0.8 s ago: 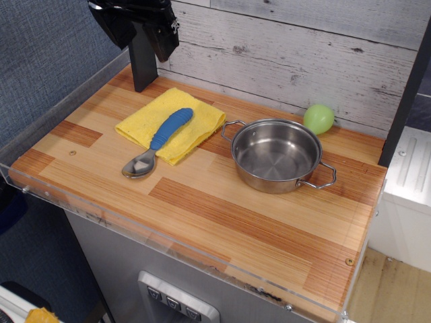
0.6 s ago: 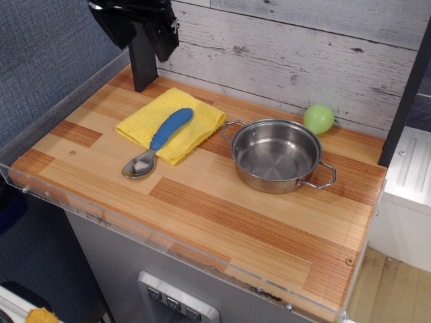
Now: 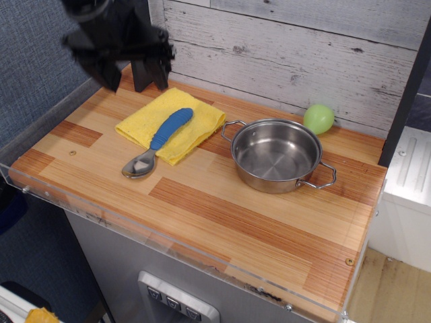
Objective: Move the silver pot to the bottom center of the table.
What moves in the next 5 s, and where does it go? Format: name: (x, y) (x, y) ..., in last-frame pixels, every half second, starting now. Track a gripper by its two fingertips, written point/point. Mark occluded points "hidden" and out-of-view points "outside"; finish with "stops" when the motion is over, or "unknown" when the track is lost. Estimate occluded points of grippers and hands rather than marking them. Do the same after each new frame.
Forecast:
silver pot: (277, 155) (277, 155) (277, 155) (277, 155) (277, 155) (277, 155) (286, 159) (289, 145) (279, 134) (240, 138) (202, 153)
black robot gripper: (114, 91)/(164, 89) (154, 122)/(206, 111) (181, 143)/(230, 128) (207, 165)/(254, 145) (224, 185)/(269, 164) (235, 186)/(263, 175) (244, 184)/(258, 176) (243, 168)/(257, 161) (229, 156)/(243, 150) (186, 158)/(199, 155) (147, 169)/(161, 168)

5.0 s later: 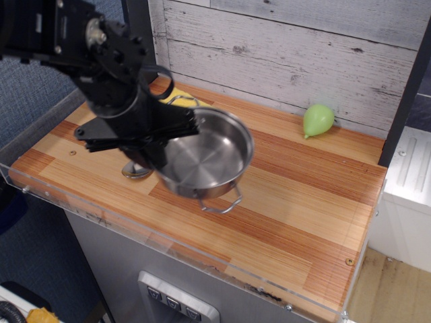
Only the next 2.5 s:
silver pot: (202, 153) (189, 177) (178, 183) (179, 186) stops
black robot gripper: (147, 169)/(161, 168) (138, 190)/(150, 189) (131, 196)/(141, 194) (119, 201)/(154, 196) (121, 181)/(172, 174) (142, 124)/(196, 119)

